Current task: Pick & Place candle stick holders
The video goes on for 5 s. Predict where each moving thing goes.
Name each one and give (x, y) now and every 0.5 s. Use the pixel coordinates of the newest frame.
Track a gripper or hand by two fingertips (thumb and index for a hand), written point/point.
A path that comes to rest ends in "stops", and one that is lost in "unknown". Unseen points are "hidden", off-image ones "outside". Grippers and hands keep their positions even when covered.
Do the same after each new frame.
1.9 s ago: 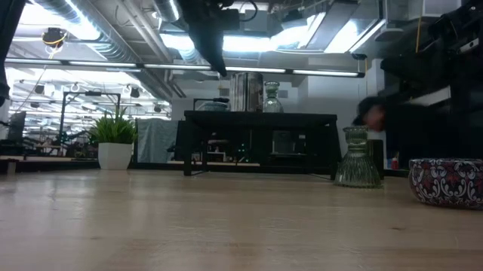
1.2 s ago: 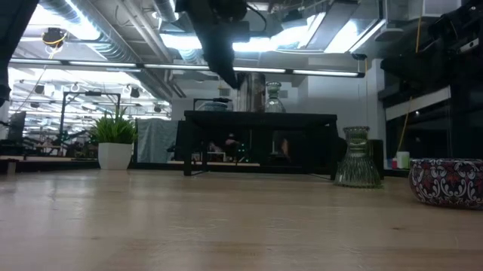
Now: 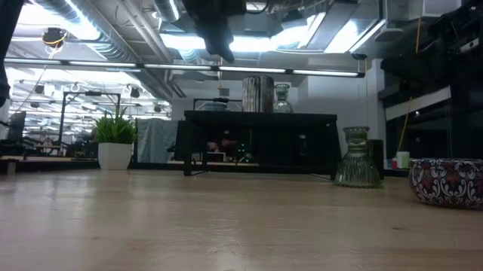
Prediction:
robot's left gripper: (232, 61)/(232, 60) (219, 58)/(219, 58) (191, 79)/(191, 79) (172, 75)/(172, 75) (143, 71)/(143, 71) (127, 61)/(127, 61) (115, 63)/(115, 63) (120, 62)/(120, 62) stops

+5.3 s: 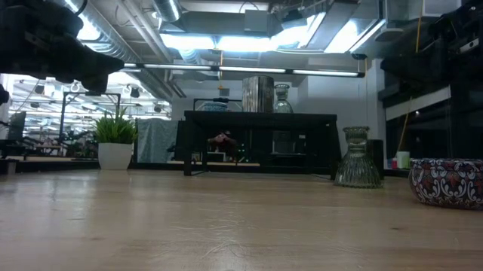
robot's right gripper: (381, 66)/(381, 66) (382, 62)/(382, 62) (380, 48)/(380, 48) (372, 23)/(372, 24) outside/(353, 2) outside/(334, 8) outside outside outside outside (284, 7)/(286, 26)

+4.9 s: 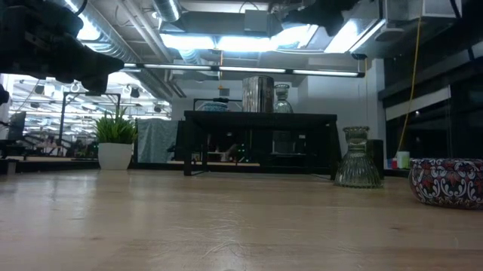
clear glass candlestick holder: (282, 102) (282, 102) (282, 102) (282, 102) (282, 102) (283, 102) (283, 102) (286, 102) (291, 101) (298, 100) (299, 100)
robot's right gripper: (286, 0)/(287, 21) (287, 34)/(289, 49) (295, 61)/(299, 67) (284, 68)/(294, 78) (274, 80)/(286, 90) (273, 88)/(285, 96) (276, 90)/(284, 95) (278, 92)/(285, 96) (286, 87)/(293, 92) (291, 87)/(298, 93) (289, 79)/(299, 88)

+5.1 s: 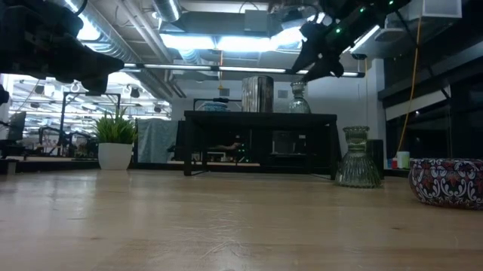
robot's right gripper: (290, 74)/(300, 83) (288, 47)/(294, 59) (280, 35)/(281, 51) (275, 42)/(276, 50) (261, 54)/(261, 56) (253, 48)/(253, 49) (249, 56)/(249, 57) (251, 66)/(251, 66) (259, 76)/(259, 77) (256, 88)/(256, 88) (260, 94)/(260, 94)

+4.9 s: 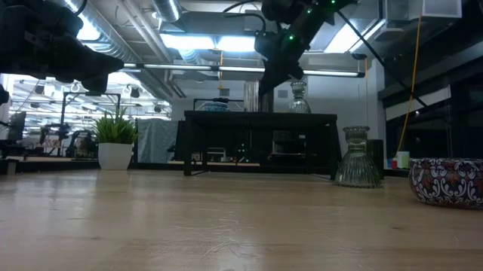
robot's right gripper: (260, 95)/(260, 95) (258, 93)/(258, 93) (248, 85)/(248, 86) (242, 63)/(242, 64) (244, 62)/(244, 62) (248, 65)/(248, 66) (250, 85)/(251, 85) (256, 88)/(256, 88) (259, 88)/(260, 88) (269, 71)/(269, 71) (275, 78)/(275, 79)

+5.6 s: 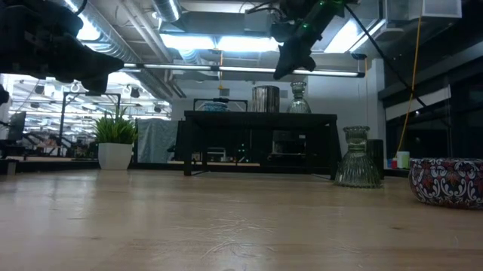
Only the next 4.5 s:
human hand: outside outside (9, 154)/(15, 152) (43, 148)/(51, 146) (78, 141)/(86, 140) (99, 138)/(108, 137) (69, 149)/(76, 147) (51, 156)/(57, 153) outside outside
robot's right gripper: (275, 80)/(275, 80) (279, 88)/(279, 88) (276, 95)/(276, 95) (270, 94)/(270, 94) (257, 85)/(257, 85) (253, 89)/(253, 90) (257, 92)/(258, 92) (255, 78)/(255, 78) (272, 57)/(272, 57) (294, 57)/(295, 57)

